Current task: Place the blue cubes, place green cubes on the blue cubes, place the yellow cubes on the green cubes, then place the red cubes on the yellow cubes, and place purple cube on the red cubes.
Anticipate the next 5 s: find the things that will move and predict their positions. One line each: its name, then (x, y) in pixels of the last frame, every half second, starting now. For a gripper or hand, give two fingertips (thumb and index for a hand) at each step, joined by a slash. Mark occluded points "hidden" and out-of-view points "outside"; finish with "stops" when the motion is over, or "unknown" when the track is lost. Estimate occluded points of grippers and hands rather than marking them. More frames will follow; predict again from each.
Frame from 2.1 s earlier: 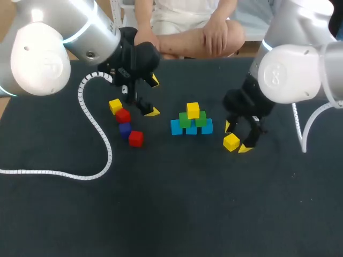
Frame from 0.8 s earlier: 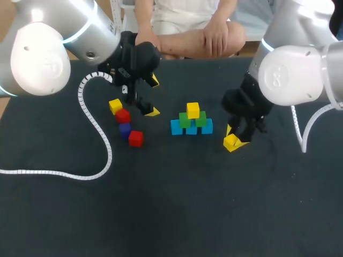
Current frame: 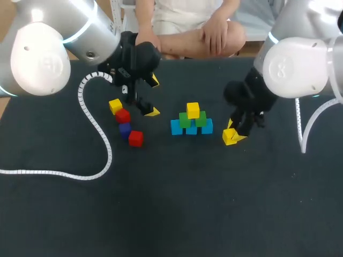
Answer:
yellow cube: (230, 137) (227, 125) (221, 118) (218, 114) (214, 111) (210, 107) (209, 107) (208, 106) (207, 107) stops
hand on the left: (160, 51)/(154, 59) (168, 44)/(162, 58) (190, 24)/(193, 41) (192, 34)/(192, 48) (193, 44)/(192, 55) (195, 54)/(191, 62) (192, 54)/(188, 62) (190, 54)/(185, 61) (188, 56)/(184, 63) (188, 59)/(185, 66) outside
hand on the right: (202, 40)/(208, 53) (205, 25)/(210, 35) (199, 42)/(203, 53) (199, 47)/(202, 56) (198, 52)/(202, 59) (197, 57)/(202, 62) outside outside outside outside outside
robot's right gripper: (235, 139)/(231, 131) (231, 127)/(229, 119) (225, 121)/(224, 113) (222, 116)/(221, 107) (216, 112)/(214, 103) (214, 110)/(213, 102) (214, 110)/(213, 101) (212, 109)/(211, 101) (211, 110)/(210, 102) stops

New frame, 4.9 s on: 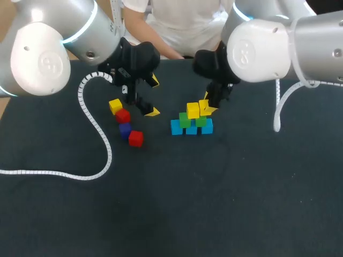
robot's right gripper: (209, 110)/(208, 103) (208, 111)/(208, 103) (208, 111)/(207, 104) (208, 111)/(207, 104) (207, 114)/(205, 101) (207, 116)/(204, 94) (213, 112)/(211, 90) (222, 110)/(220, 88) (228, 113)/(227, 91) (232, 115)/(231, 94) (234, 114)/(233, 92)

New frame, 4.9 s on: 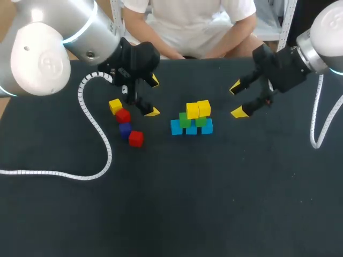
hand on the left: outside outside outside outside outside outside outside outside (192, 52)/(186, 59) (194, 49)/(188, 58) (196, 40)/(192, 49)
hand on the right: outside outside outside outside outside outside outside outside (203, 56)/(206, 59) (203, 50)/(205, 58) (210, 43)/(204, 57)
robot's left gripper: (156, 86)/(156, 112) (156, 86)/(156, 112) (156, 86)/(156, 112) (156, 86)/(156, 112) (155, 86)/(156, 112) (141, 81)/(142, 106) (121, 82)/(123, 106) (103, 95)/(108, 116) (104, 100)/(108, 120) (110, 98)/(114, 117) (111, 97)/(115, 116)

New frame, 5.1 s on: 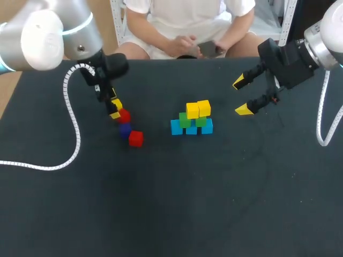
yellow cube: (116, 107) (116, 107) (116, 107) (116, 107) (116, 107) (116, 105) (117, 103) (116, 106) (113, 116) (110, 126) (139, 143)
hand on the left: (196, 37)/(193, 44) (202, 38)/(197, 43) (203, 40)/(196, 43) (197, 46)/(192, 52) (190, 48)/(188, 56) stops
hand on the right: (214, 42)/(204, 57) (216, 38)/(201, 54) (218, 42)/(204, 55) (211, 50)/(206, 58) (207, 49)/(203, 58) (208, 47)/(203, 58) stops
robot's left gripper: (113, 97)/(116, 116) (112, 97)/(115, 115) (108, 93)/(112, 111) (106, 94)/(110, 111) (106, 93)/(110, 110) (108, 95)/(112, 112) (111, 99)/(113, 110) (110, 103)/(111, 109) (104, 111)/(105, 117) (103, 127)/(105, 134) (136, 140)/(139, 149)

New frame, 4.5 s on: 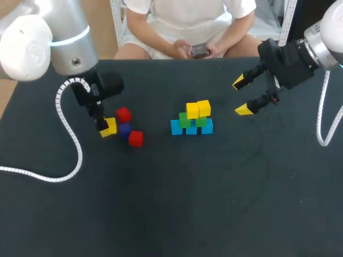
yellow cube: (110, 126) (139, 143) (167, 161) (179, 171) (177, 174) (177, 177) stops
hand on the left: (191, 46)/(190, 57) (191, 46)/(190, 57) (191, 46)/(190, 57) (190, 47)/(190, 57) (191, 48)/(189, 57) (190, 49)/(189, 57) (192, 46)/(190, 56) (197, 42)/(195, 55) (195, 43)/(194, 56) (192, 42)/(191, 56) (191, 41)/(190, 56)
robot's left gripper: (103, 127)/(105, 134) (136, 140)/(139, 149) (159, 157)/(164, 167) (170, 172)/(173, 181) (169, 174)/(172, 183) (169, 177)/(172, 186) (166, 170)/(175, 192) (160, 161)/(169, 187) (159, 161)/(168, 187) (162, 158)/(170, 185) (168, 155)/(174, 180)

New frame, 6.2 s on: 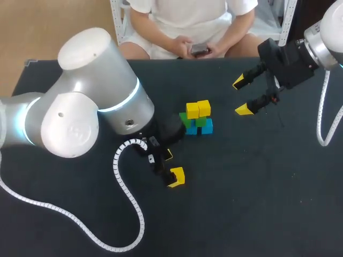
yellow cube: (177, 176) (177, 176) (176, 173) (175, 168) (162, 144) (158, 123) (163, 116) (163, 115) (167, 113) (171, 111) (175, 110)
robot's left gripper: (169, 158)/(175, 183) (170, 159)/(176, 184) (173, 165)/(177, 180) (172, 165)/(174, 174) (159, 140)/(161, 149) (155, 118)/(157, 128) (160, 112)/(162, 122) (161, 111)/(162, 120) (161, 108)/(162, 118) (164, 104)/(165, 113) (173, 105)/(174, 113)

